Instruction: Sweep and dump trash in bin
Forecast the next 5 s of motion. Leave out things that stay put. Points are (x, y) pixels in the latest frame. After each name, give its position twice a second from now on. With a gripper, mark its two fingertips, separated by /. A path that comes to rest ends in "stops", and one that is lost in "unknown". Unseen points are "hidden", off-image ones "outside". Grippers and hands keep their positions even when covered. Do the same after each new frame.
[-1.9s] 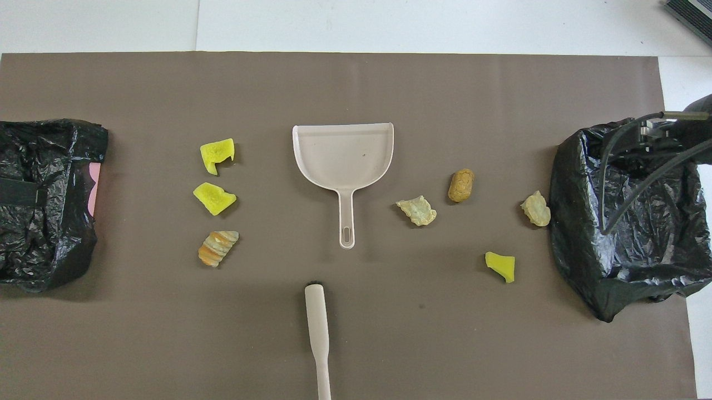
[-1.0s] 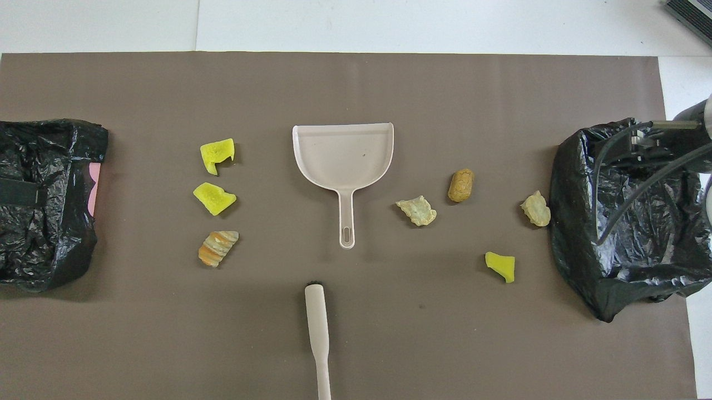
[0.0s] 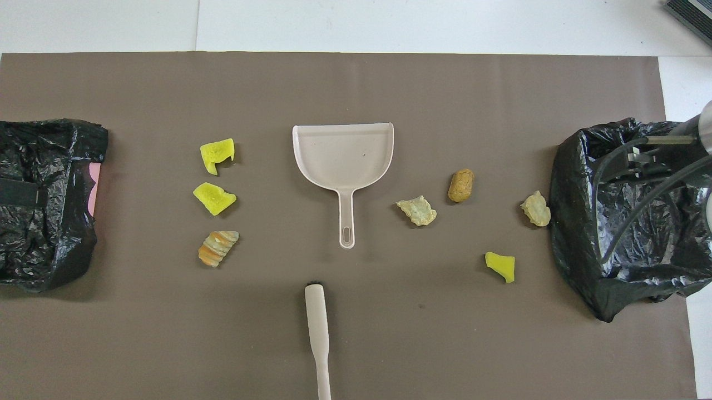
beige dustpan: (344, 164) (344, 164) (344, 164) (344, 164) (344, 164) (344, 164) (343, 163) (342, 152) (343, 134) (356, 144) (360, 165)
beige hand brush: (319, 346) (319, 346) (319, 346) (319, 346) (319, 346) (319, 346) (319, 346) (319, 346) (319, 345) (314, 343) (276, 326)
robot's left gripper: (39, 200)/outside (113, 231)/(47, 228) (197, 295)/(136, 294) (275, 329)/(222, 325) (314, 368)/(266, 361) (332, 368)/(286, 366) (341, 370)/(298, 369) (347, 382)/(304, 380) (344, 384)/(306, 383) (329, 387)/(317, 386) (294, 366)/(281, 366)
robot's right gripper: (657, 184)/(594, 183) (596, 174)/(537, 179) (500, 173)/(448, 177) (414, 189)/(368, 190) (363, 207)/(324, 206) (359, 214)/(333, 214) (354, 216)/(340, 216) (357, 205)/(343, 207) (383, 185)/(370, 192) (416, 180)/(406, 190) (427, 180)/(421, 193)

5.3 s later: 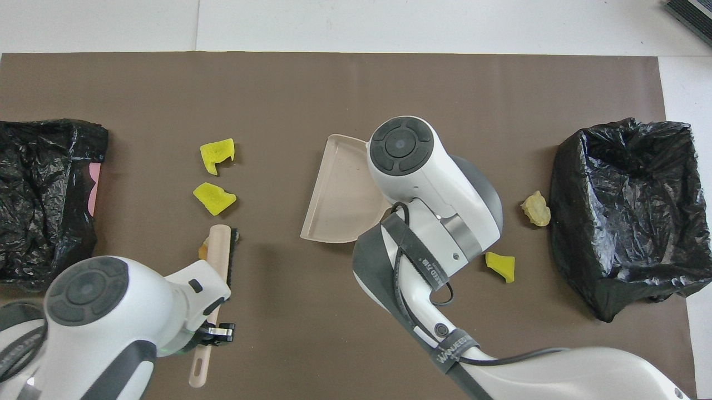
beige dustpan: (354, 192) (339, 208) (336, 211) stops
beige hand brush: (212, 298) (144, 239) (120, 213) (144, 235) (197, 241) (206, 240) (243, 234) (267, 223) (192, 180) (175, 156) (176, 161)
yellow sponge wedge: (214, 198) (214, 198) (214, 198) (214, 198) (220, 198) (224, 198) (263, 195) (297, 193) (285, 194) stops
striped croissant piece: (218, 248) (218, 248) (218, 248) (218, 248) (228, 245) (232, 243) hidden hidden (253, 251) stops
robot's left gripper: (218, 339)/(204, 339) (142, 283)/(127, 283) (116, 247)/(102, 247) (147, 272)/(134, 273) (213, 274)/(201, 277) (263, 264)/(252, 268) (294, 266)/(283, 267) (270, 258)/(259, 259) (188, 221)/(176, 219) (160, 195)/(148, 191) (161, 201)/(150, 196)
robot's right gripper: (419, 198)/(415, 212) (398, 210)/(395, 224) (395, 210)/(393, 224) (395, 210)/(393, 224) (394, 210)/(392, 224) (396, 212)/(394, 226) (399, 215)/(397, 229) stops

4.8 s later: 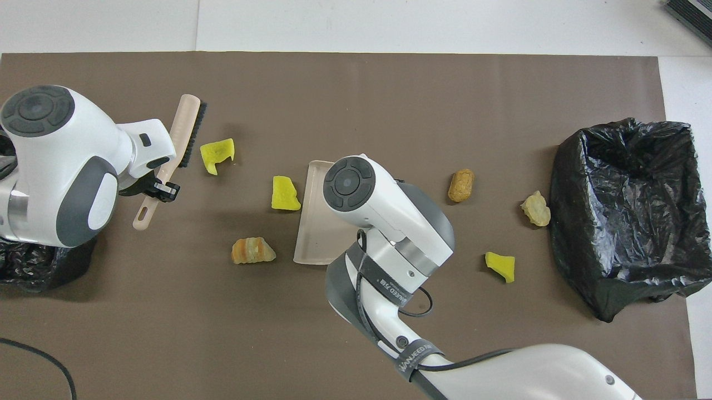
beige dustpan: (339, 213) (339, 219) (339, 219) (338, 220) (338, 220) (338, 223) (337, 231) (336, 238) (335, 243) stops
beige hand brush: (175, 156) (179, 172) (194, 183) (246, 215) (259, 227) (256, 241) (217, 259) (196, 268) (229, 256) (278, 254) (303, 265)
notched yellow sponge scrap: (217, 154) (218, 148) (229, 155) (279, 186) (293, 196) (295, 208) (270, 212) (253, 214) (258, 213) (275, 211) (274, 212)
yellow sponge wedge: (285, 194) (285, 194) (285, 194) (290, 209) (303, 221) (318, 236) (319, 245) (319, 253) (318, 257) stops
striped croissant piece: (253, 251) (253, 251) (253, 251) (253, 251) (253, 251) hidden hidden (253, 251) (253, 251) hidden (270, 248)
robot's left gripper: (157, 196)/(146, 191) (171, 212)/(160, 207) (211, 230)/(201, 225) (241, 254)/(231, 249) (277, 278)/(266, 274) (250, 274)/(238, 273) (201, 307)/(187, 310) (223, 296)/(211, 300) (257, 286)/(245, 288) (297, 293)/(285, 293) (303, 307)/(291, 307)
robot's right gripper: (401, 216)/(399, 230) (402, 219)/(400, 233) (401, 219)/(399, 233) (401, 220)/(399, 234) (400, 219)/(399, 233) (400, 219)/(398, 232) (397, 221)/(398, 235) (398, 225)/(399, 238) (396, 229)/(398, 243) (397, 229)/(398, 243) (400, 235)/(401, 249)

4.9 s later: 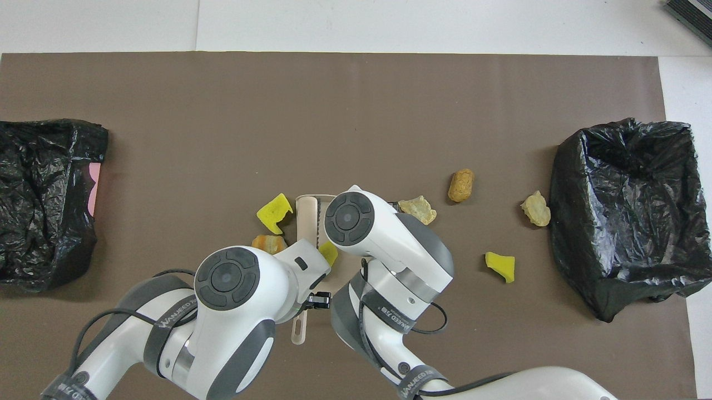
beige dustpan: (336, 246) (337, 247) (337, 247) (337, 247) (337, 247) (342, 242) (355, 226) (395, 200) (443, 179) (539, 161) (653, 167)
beige hand brush: (305, 263) (296, 272) (229, 255) (256, 258) (281, 261) (289, 276) (265, 269) (251, 275) (263, 286) (314, 308) (328, 314)
notched yellow sponge scrap: (274, 212) (274, 212) (274, 212) (283, 211) (299, 208) hidden (357, 200) (392, 177) (439, 156) (532, 137) (649, 145)
yellow sponge wedge: (322, 258) (320, 261) (319, 262) (319, 262) (339, 258) (355, 252) (369, 236) (411, 208) (459, 188) (551, 172) (667, 181)
striped croissant piece: (270, 248) (270, 248) (270, 248) (280, 249) (307, 258) (329, 268) (339, 254) (378, 230) (425, 210) (518, 194) (631, 202)
robot's left gripper: (309, 302)/(297, 301) (264, 302)/(252, 304) (238, 290)/(226, 292) (267, 292)/(255, 293) (300, 299)/(289, 299) (285, 310)/(274, 307) (264, 304)/(252, 303) (249, 316)/(236, 316) (292, 339)/(278, 340) (336, 348)/(324, 350) (342, 352)/(330, 353)
robot's right gripper: (400, 233)/(401, 247) (400, 236)/(401, 250) (400, 236)/(401, 250) (400, 237)/(400, 251) (400, 237)/(400, 251) (406, 238)/(406, 252) (420, 222)/(419, 237) (476, 183)/(477, 198) (560, 157)/(560, 173) (669, 154)/(669, 171) outside

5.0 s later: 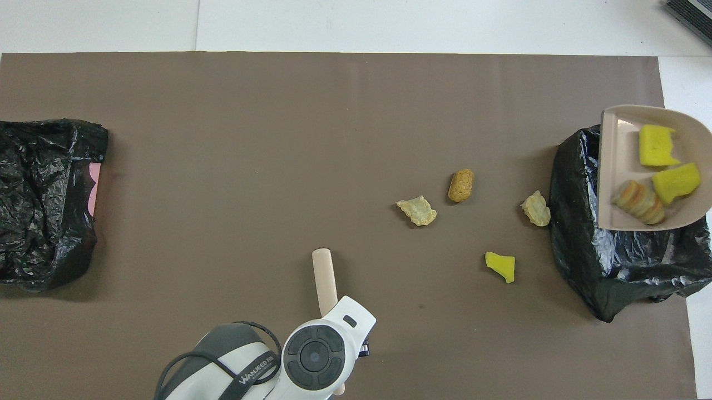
beige dustpan: (662, 168) (684, 190) (711, 203) (711, 213) (711, 213) (711, 207) (695, 181) (606, 172) (525, 161) (428, 151) (359, 140)
notched yellow sponge scrap: (657, 146) (672, 165) (645, 187) stops
yellow sponge wedge: (675, 182) (693, 199) (693, 217) (706, 227) (710, 224) (678, 215) hidden (672, 206) hidden (672, 206) (672, 206)
striped croissant piece: (640, 202) (658, 221) (631, 223) (640, 235) (641, 236) (641, 236) (641, 236) (641, 236) hidden (641, 236) (641, 236)
robot's left gripper: (342, 353)/(330, 354) (344, 349)/(332, 351) (349, 345)/(321, 350) (336, 302)/(298, 312) (289, 253)/(247, 265) (223, 238)/(176, 248) (169, 232)/(117, 242) (114, 212)/(57, 217) (66, 201)/(1, 205) (45, 217)/outside (47, 217)/outside
robot's right gripper: outside outside outside outside outside outside outside (704, 176)/(701, 194) (556, 192)/(547, 206) (457, 205)/(443, 212) (365, 204)/(350, 205)

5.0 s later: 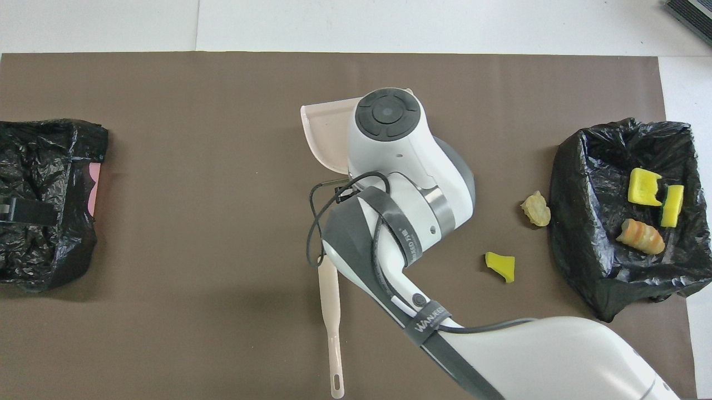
beige dustpan: (360, 140) (337, 145) (328, 153) (328, 153) (328, 153) (328, 153) (328, 153) (328, 153) (328, 153) (328, 154) (323, 157)
beige hand brush: (330, 318) (330, 318) (330, 318) (330, 318) hidden (330, 318) (330, 318) (330, 318) (354, 292) (431, 259) (466, 250)
robot's left gripper: (47, 217)/outside (48, 218)/outside (50, 219)/outside (64, 187)/outside (161, 161)/(104, 160) (232, 146)/(181, 148) (304, 152)/(260, 158) (335, 177)/(294, 184) (342, 196)/(302, 201) (335, 201)/(316, 203) (321, 213)/(308, 211)
robot's right gripper: (371, 204)/(356, 205) (337, 212)/(323, 212) (345, 204)/(315, 203) (364, 220)/(321, 221) (353, 282)/(310, 285) (356, 347)/(321, 351) (351, 360)/(324, 363) (340, 357)/(328, 358) (367, 330)/(354, 329) (438, 298)/(425, 295) (513, 279)/(499, 276)

